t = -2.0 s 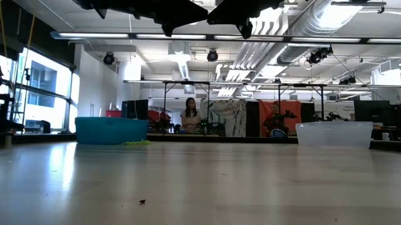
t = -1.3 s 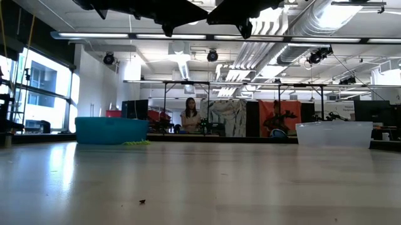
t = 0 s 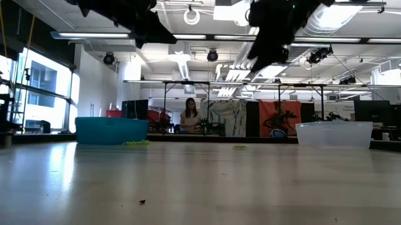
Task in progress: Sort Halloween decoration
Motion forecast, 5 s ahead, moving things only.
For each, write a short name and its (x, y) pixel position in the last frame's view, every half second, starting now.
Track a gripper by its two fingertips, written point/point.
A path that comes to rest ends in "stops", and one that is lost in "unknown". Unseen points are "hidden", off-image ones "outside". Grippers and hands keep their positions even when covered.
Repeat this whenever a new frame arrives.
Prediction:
green plastic spider: (239, 148) (239, 148) (239, 148) (239, 148) (229, 110) (212, 46) (199, 21) (192, 4) (192, 4) (193, 3) (177, 22)
robot's left gripper: (176, 41)/(176, 41) (183, 30)/(183, 30) (181, 23)/(181, 23) (181, 24)/(181, 24) (171, 15)/(171, 15) (174, 18)/(174, 16) (187, 18)/(190, 4) (189, 10)/outside (196, 4)/outside outside (190, 8)/(190, 8)
robot's right gripper: (248, 58)/(252, 70) (243, 131)/(244, 130) (241, 143)/(242, 141) (239, 153)/(242, 153) (237, 128)/(237, 128) (212, 49)/(212, 49) (203, 20)/(203, 20) (199, 1)/(199, 1) outside outside (204, 7)/(206, 11)

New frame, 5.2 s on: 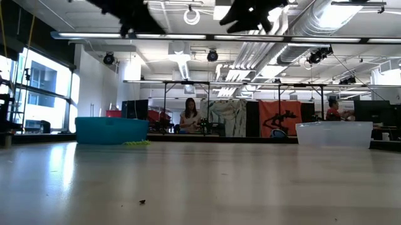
green plastic spider: (130, 144) (130, 144) (130, 144) (130, 144) (130, 144) (130, 144) (130, 144) (130, 144) (145, 145) (163, 147) (168, 148)
robot's left gripper: (167, 32)/(167, 32) (123, 101)/(123, 101) (112, 117)/(113, 116) (116, 87)/(123, 84) (140, 35)/(143, 25) (150, 87)/(154, 84) (142, 130)/(140, 131) (130, 140)/(130, 140) (137, 145)/(137, 145) (173, 147)/(173, 147) (169, 115)/(169, 115)
robot's right gripper: (219, 23)/(226, 30) (223, 49)/(235, 58) (222, 49)/(234, 59) (225, 30)/(234, 44) outside/(241, 27) (233, 18)/(238, 38) (231, 26)/(238, 43) (231, 28)/(238, 44) (230, 29)/(238, 45) (231, 31)/(238, 45) (231, 28)/(237, 42)

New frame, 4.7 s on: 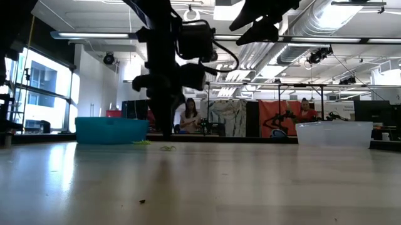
green plastic spider: (168, 148) (168, 148) (168, 148) (169, 148) (175, 129) (163, 97) (120, 92) (104, 114) hidden hidden hidden
robot's left gripper: (169, 136)/(169, 136) (169, 117)/(169, 117) (175, 135)/(165, 138) (171, 153)/(163, 155) (169, 142)/(169, 142) (172, 83)/(172, 83) (119, 91)/(119, 91) (100, 122)/(100, 122) (102, 125)/(104, 126) (105, 112)/(112, 112) (154, 30)/(158, 19)
robot's right gripper: (230, 31)/(237, 44) (233, 31)/(239, 44) (233, 33)/(240, 45) (233, 33)/(240, 46) (233, 33)/(240, 45) (233, 33)/(240, 45) (234, 35)/(241, 46) (234, 41)/(243, 50) (234, 41)/(243, 51) (234, 34)/(242, 44) (288, 23)/(291, 49)

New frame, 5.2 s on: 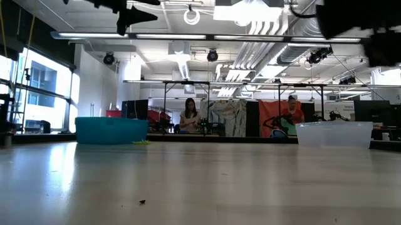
robot's left gripper: (157, 18)/(160, 6) (159, 17)/(162, 4) (160, 16)/(162, 3) (160, 16)/(162, 3) (161, 11)/outside (177, 20)/(178, 7) (195, 16)/(197, 6) (201, 8)/outside (200, 10)/outside (209, 16)/(212, 2) (210, 13)/(212, 2)
robot's right gripper: (379, 31)/(382, 64) outside outside outside outside (244, 51)/(244, 51) (210, 10)/(210, 10) (210, 7)/(210, 7) stops

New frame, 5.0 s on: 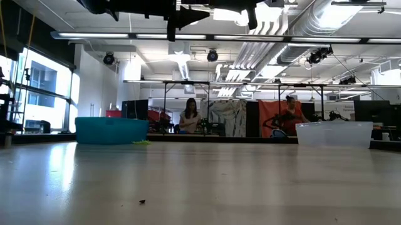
green plastic spider: (206, 4) (207, 7) (161, 57) hidden hidden hidden hidden hidden hidden hidden hidden
robot's left gripper: (210, 13)/(212, 2) (210, 12)/(210, 12) (160, 54)/(160, 54) (125, 102)/(125, 102) (122, 127)/(122, 127) (119, 133)/(119, 133) (116, 131)/(120, 131) (145, 70)/(150, 65) outside outside outside
robot's right gripper: (209, 4)/(209, 4) (209, 4)/(210, 5) (241, 17)/(249, 30) (238, 37)/(249, 48) (231, 43)/(242, 55) (231, 43)/(242, 55) (231, 43)/(242, 55) (234, 23)/(242, 40) (282, 15)/(286, 45) outside outside

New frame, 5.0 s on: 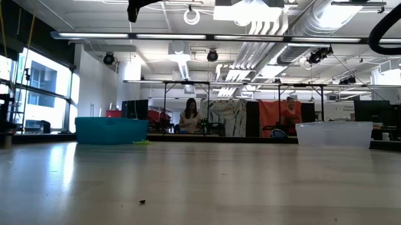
green plastic spider: hidden hidden hidden (323, 54) (237, 11) hidden hidden hidden hidden hidden hidden
robot's left gripper: outside outside outside outside outside outside outside outside outside outside (161, 27)/(161, 27)
robot's right gripper: outside outside outside (365, 66)/(365, 66) (221, 16)/(221, 16) outside outside outside outside outside (235, 8)/(240, 22)

